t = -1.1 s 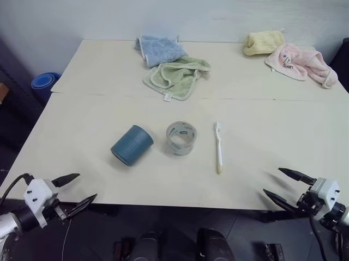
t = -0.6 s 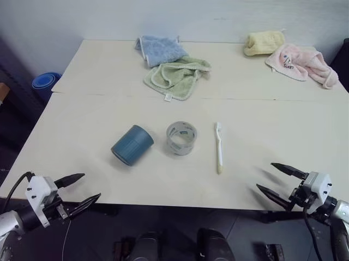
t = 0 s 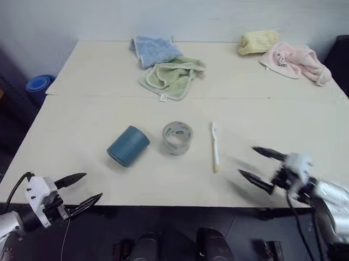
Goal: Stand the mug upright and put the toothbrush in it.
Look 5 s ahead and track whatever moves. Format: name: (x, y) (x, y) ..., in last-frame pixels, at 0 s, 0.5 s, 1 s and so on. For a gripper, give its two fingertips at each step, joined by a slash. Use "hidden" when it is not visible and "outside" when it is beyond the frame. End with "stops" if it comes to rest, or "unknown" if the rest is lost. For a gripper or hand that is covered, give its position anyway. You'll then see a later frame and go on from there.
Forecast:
clear tape roll: (177, 138) (184, 137) (219, 124) (276, 124) (300, 139) (303, 140) (309, 142) stops
blue mug: (128, 146) (131, 146) (132, 145) (131, 145) (128, 146) (131, 145) (135, 146) (137, 148) (160, 133) (195, 128) (199, 145)
white toothbrush: (215, 147) (218, 148) (219, 148) (218, 147) (216, 147) (218, 147) (221, 148) stops
left gripper: (87, 173)/(103, 193) (97, 172)/(110, 194) (105, 172)/(117, 196) (115, 164)/(126, 189) (99, 159)/(112, 180) (82, 148)/(98, 160) (107, 129)/(119, 136) (130, 139)/(132, 143) (152, 122)/(152, 125) (184, 109)/(185, 112) (175, 124)/(182, 134)
right gripper: (252, 147)/(238, 170) (190, 131)/(185, 154) (214, 132)/(209, 143) (272, 129)/(265, 135) (289, 136)/(281, 152) (263, 134)/(253, 161) (238, 137)/(226, 165) (242, 139)/(228, 166) (254, 146)/(238, 170) (270, 153)/(251, 175) (279, 156)/(259, 178)

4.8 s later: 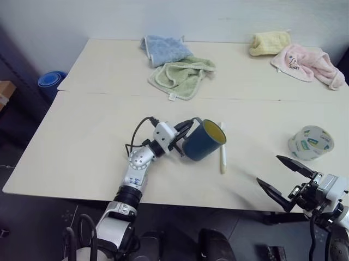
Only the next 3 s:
blue mug: (203, 140) (194, 150) (194, 150) (195, 150) (195, 151) (192, 150) (191, 150)
white toothbrush: (222, 148) (222, 148) (222, 148) (222, 148) (233, 152) (218, 102) (205, 125)
left gripper: (193, 120)/(194, 123) (155, 128)/(168, 147) (121, 156)/(127, 179) (130, 154)/(138, 180) (134, 152)/(142, 180) (143, 146)/(152, 173) (136, 148)/(146, 173)
right gripper: (276, 156)/(256, 178) (284, 156)/(263, 177) (275, 155)/(259, 174) (224, 144)/(210, 155) (228, 144)/(224, 148) (218, 102)/(211, 105) (218, 103)/(209, 114)

